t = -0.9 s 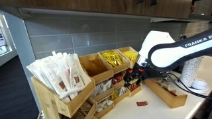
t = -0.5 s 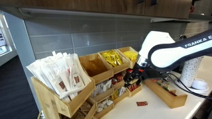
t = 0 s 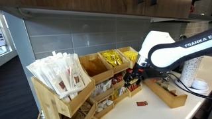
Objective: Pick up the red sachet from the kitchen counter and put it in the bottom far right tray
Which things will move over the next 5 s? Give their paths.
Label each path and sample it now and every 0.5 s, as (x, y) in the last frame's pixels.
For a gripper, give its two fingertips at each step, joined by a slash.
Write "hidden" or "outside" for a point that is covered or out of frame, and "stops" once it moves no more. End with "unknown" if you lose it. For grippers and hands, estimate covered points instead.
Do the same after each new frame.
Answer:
red sachet: (142, 103) (142, 103) (142, 103) (142, 103) (142, 103) (142, 103) (140, 104) (139, 102) (139, 95) (137, 89) (136, 86)
gripper: (137, 84)/(126, 86) (140, 87)/(131, 88) (147, 93)/(138, 93) (147, 98)/(139, 97) (148, 102)/(140, 100) (147, 104)/(141, 102) (145, 104)/(144, 103) (144, 102)/(144, 102) (142, 93)/(142, 93) (140, 87)/(140, 87) (139, 84)/(139, 84)

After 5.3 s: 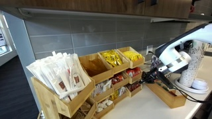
gripper: (140, 83)/(139, 83) (140, 86)/(140, 86) (140, 86)/(139, 86) (139, 83)/(139, 83) (138, 84)/(138, 84) (139, 83)/(139, 83) (138, 84)/(138, 84) (136, 85)/(136, 85) (140, 90)/(136, 84) (146, 92)/(139, 83) (155, 96)/(145, 88)

